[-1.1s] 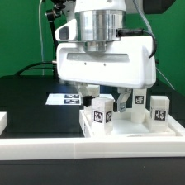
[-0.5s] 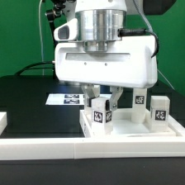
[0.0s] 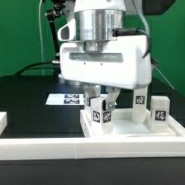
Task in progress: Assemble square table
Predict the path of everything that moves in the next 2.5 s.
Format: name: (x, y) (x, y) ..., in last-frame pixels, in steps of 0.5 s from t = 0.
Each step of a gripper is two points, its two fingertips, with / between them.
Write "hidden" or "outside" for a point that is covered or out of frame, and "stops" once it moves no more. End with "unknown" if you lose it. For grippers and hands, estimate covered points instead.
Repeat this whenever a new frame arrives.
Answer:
white square tabletop with legs: (124, 125) (126, 126) (127, 126) (129, 126) stops
gripper: (96, 107)/(106, 109) (97, 106)/(100, 109) (103, 106)/(99, 110) (104, 105)/(98, 109) (103, 102)/(96, 111) (104, 99)/(102, 108)

